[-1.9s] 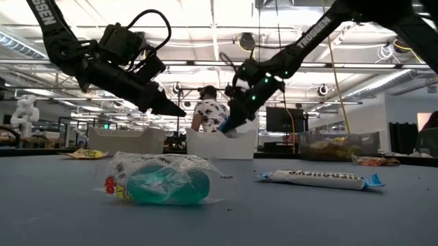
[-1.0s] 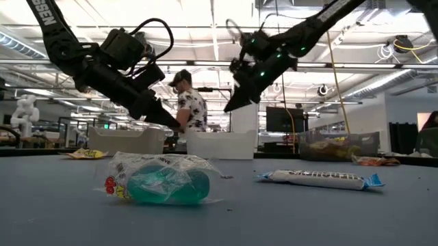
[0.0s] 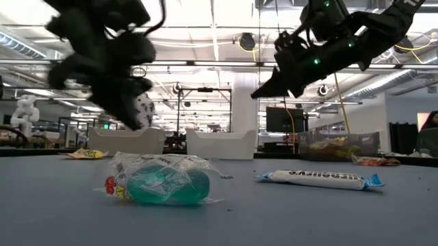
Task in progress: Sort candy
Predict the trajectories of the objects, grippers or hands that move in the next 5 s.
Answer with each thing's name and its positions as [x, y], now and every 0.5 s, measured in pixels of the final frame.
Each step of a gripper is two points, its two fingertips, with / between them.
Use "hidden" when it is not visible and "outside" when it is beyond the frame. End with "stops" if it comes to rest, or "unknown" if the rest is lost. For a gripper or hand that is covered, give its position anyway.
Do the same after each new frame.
green candy in clear wrapper: hidden hidden hidden hidden [4, 163] [125, 114] [129, 121] hidden hidden hidden hidden
robot's left gripper: [137, 129]/[137, 129] outside outside outside outside [132, 112]/[131, 112] [136, 116]/[136, 117] [132, 135]/[133, 135] [134, 134]/[137, 136] [151, 105]/[156, 107] [165, 99]/[169, 98]
robot's right gripper: [252, 97]/[252, 97] [248, 87]/[248, 87] [249, 87]/[249, 87] [249, 87]/[249, 87] [250, 89]/[250, 89] [247, 85]/[247, 85] [249, 88]/[249, 88] [252, 92]/[252, 92] [252, 93]/[252, 93] [285, 104]/[285, 104] [361, 139]/[362, 138]

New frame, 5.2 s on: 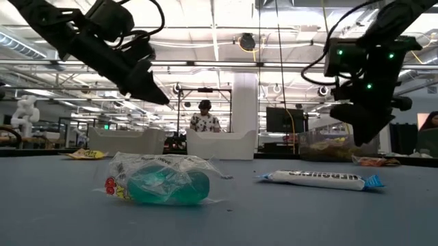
yellow candy packet: [382, 161] [383, 161] [384, 161] [385, 161] [384, 161] [381, 161] [335, 132] [326, 121] [340, 134] [341, 138] [340, 141]
robot's right gripper: [359, 145]/[365, 143] [366, 164]/[376, 160] [368, 164]/[368, 163] [361, 158]/[367, 155] [369, 167]/[379, 161] [368, 158]/[368, 157] [333, 118]/[333, 118] [329, 107]/[329, 107] [351, 126]/[351, 126] [354, 127]/[359, 124] [330, 134]/[331, 134]

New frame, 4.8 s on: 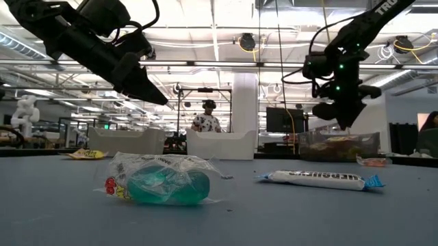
robot's left gripper: [165, 102]/[166, 101] [164, 103]/[165, 102] [164, 104]/[165, 103] [180, 111]/[179, 109] [205, 111]/[199, 107] [174, 107]/[154, 103] [191, 138]/[137, 124] [199, 166]/[159, 157] [191, 171]/[181, 170] [200, 109]/[200, 109] [146, 114]/[146, 114]
robot's right gripper: [345, 129]/[349, 127] [338, 142]/[338, 142] [348, 142]/[348, 142] [325, 112]/[325, 112] [288, 108]/[288, 108] [286, 99]/[286, 99] [284, 98]/[284, 98] [284, 105]/[284, 105] [283, 103]/[283, 103] [282, 102]/[282, 102] [280, 99]/[280, 99]

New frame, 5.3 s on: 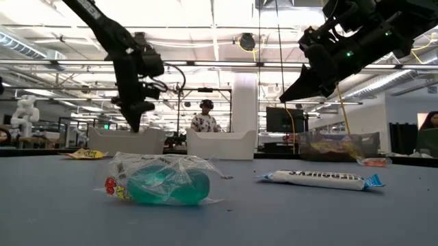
orange candy in clear wrapper: [374, 162] [374, 162] [374, 162] [375, 162] [350, 152] [285, 128] [221, 103] [174, 95] [155, 110] hidden hidden
robot's left gripper: [135, 130]/[136, 130] [135, 134]/[137, 136] [145, 111]/[148, 115] [160, 92]/[163, 94] [152, 103]/[155, 103] [146, 73]/[148, 71] [136, 72]/[136, 72] [134, 66]/[134, 65] [134, 64]/[134, 64] stops
robot's right gripper: [281, 100]/[281, 100] [283, 102]/[283, 102] [340, 134]/[344, 132] [365, 155]/[370, 152] [373, 165]/[376, 164] [291, 123]/[291, 123] [222, 97]/[222, 97] [169, 92]/[169, 92] [148, 104]/[148, 104] [148, 121]/[149, 121] [146, 112]/[153, 114]

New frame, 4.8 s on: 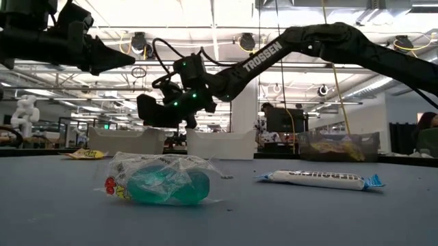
yellow candy packet: hidden hidden hidden hidden hidden hidden hidden hidden [325, 102] [322, 129] [327, 136]
robot's right gripper: [146, 121]/[152, 123] [153, 109]/[154, 109] [185, 110]/[185, 110] [319, 107]/[319, 107] outside outside outside [416, 96]/[416, 96] [335, 105]/[336, 105] [333, 137]/[333, 137] [338, 136]/[344, 134]

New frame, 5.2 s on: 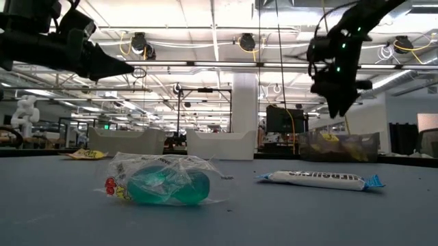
white Hershey's bar: [320, 180] [320, 180] [320, 180] [320, 180] [320, 180] [320, 180] [323, 177] [309, 175] [285, 173] [268, 172] [266, 170]
robot's right gripper: [333, 119]/[341, 117] [315, 103]/[316, 103] [321, 94]/[321, 95] [335, 100]/[334, 102] [364, 150]/[353, 156] [364, 194]/[345, 189] [362, 191]/[355, 189] [298, 127]/[296, 127] [263, 121]/[263, 122] [306, 162]/[297, 161] [303, 188]/[298, 186]

